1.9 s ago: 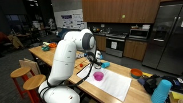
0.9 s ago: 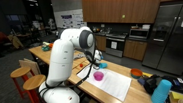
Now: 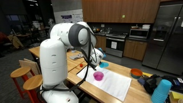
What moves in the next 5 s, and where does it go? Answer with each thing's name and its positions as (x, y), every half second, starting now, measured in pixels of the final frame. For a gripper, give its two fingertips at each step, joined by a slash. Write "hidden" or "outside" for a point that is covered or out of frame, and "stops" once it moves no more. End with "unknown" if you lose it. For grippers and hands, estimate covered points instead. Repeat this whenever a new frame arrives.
light blue plastic cup: (104, 65) (101, 66) (99, 67) (97, 67) (97, 63) (97, 61) (97, 60) hidden hidden hidden hidden
gripper: (101, 63)/(101, 63) (97, 64)/(97, 65) (97, 64)/(97, 65) (94, 65)/(94, 65) (94, 61)/(94, 61) (95, 58)/(95, 59) (94, 58)/(95, 59) (94, 55)/(94, 55) (97, 51)/(97, 51) (101, 49)/(101, 49) (100, 49)/(100, 49)

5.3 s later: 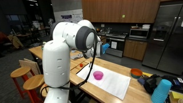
gripper: (101, 47)/(100, 47) (104, 46)/(103, 46) (103, 48)/(103, 48) (104, 51)/(103, 51) (103, 51)/(103, 51) (103, 50)/(103, 50) (103, 50)/(102, 50) (99, 51)/(98, 51) (102, 47)/(101, 47) (101, 47)/(101, 47) (99, 52)/(99, 51)

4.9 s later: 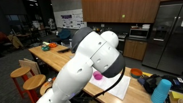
gripper: (100, 51)/(100, 51) (94, 55)/(94, 55) (93, 56)/(93, 56) (95, 57)/(94, 57) (97, 59)/(97, 59) (100, 60)/(100, 60) (105, 61)/(105, 61) (110, 63)/(109, 63) (111, 65)/(111, 65) stops

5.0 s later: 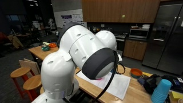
gripper: (112, 66)/(111, 66) (111, 66)/(111, 66) (111, 66)/(111, 66) (111, 66)/(111, 66) (111, 66)/(111, 66) (111, 66)/(111, 66) (111, 66)/(111, 66) (111, 66)/(111, 66) (111, 66)/(111, 66) (111, 66)/(111, 66) (117, 66)/(116, 66)

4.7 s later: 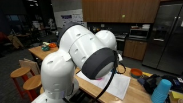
light blue plastic cup: hidden (116, 70) (115, 70) (113, 72) (112, 73) (111, 71) (111, 71) (112, 72) stops
gripper: (112, 66)/(111, 66) (120, 67)/(120, 67) (119, 67)/(118, 67) (117, 69)/(116, 68) (116, 70)/(116, 70) (114, 66)/(113, 66) (114, 66)/(113, 66) (117, 69)/(116, 68) stops

